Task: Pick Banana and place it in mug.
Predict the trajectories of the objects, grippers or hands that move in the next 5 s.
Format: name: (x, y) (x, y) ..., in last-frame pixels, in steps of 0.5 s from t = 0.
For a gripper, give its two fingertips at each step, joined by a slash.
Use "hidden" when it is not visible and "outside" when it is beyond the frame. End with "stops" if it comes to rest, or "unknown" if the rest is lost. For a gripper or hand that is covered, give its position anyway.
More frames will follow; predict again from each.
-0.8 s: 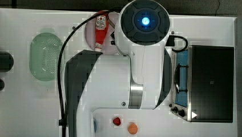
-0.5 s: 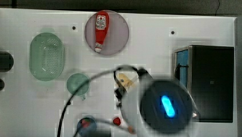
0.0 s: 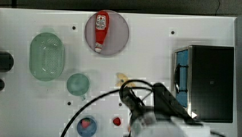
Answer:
yellow peeled toy banana: (125, 82) (125, 82) hidden hidden hidden (126, 76) (121, 74) (101, 78) (69, 94) (74, 90) (79, 84)
gripper: (149, 114)/(130, 91) (138, 97)/(122, 86) (135, 85)/(119, 80) (134, 89)/(119, 88) (133, 85)/(124, 85) (132, 81)/(126, 81) (135, 84)/(127, 83) (112, 83)/(101, 82) (71, 106)/(63, 104) (74, 95)/(67, 92) (81, 94)/(71, 89)

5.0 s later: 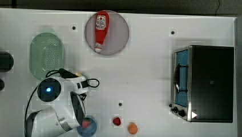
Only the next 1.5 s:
gripper: (81, 94)/(70, 88) (82, 89)/(67, 80) (99, 80)/(82, 63) (139, 87)/(123, 64)

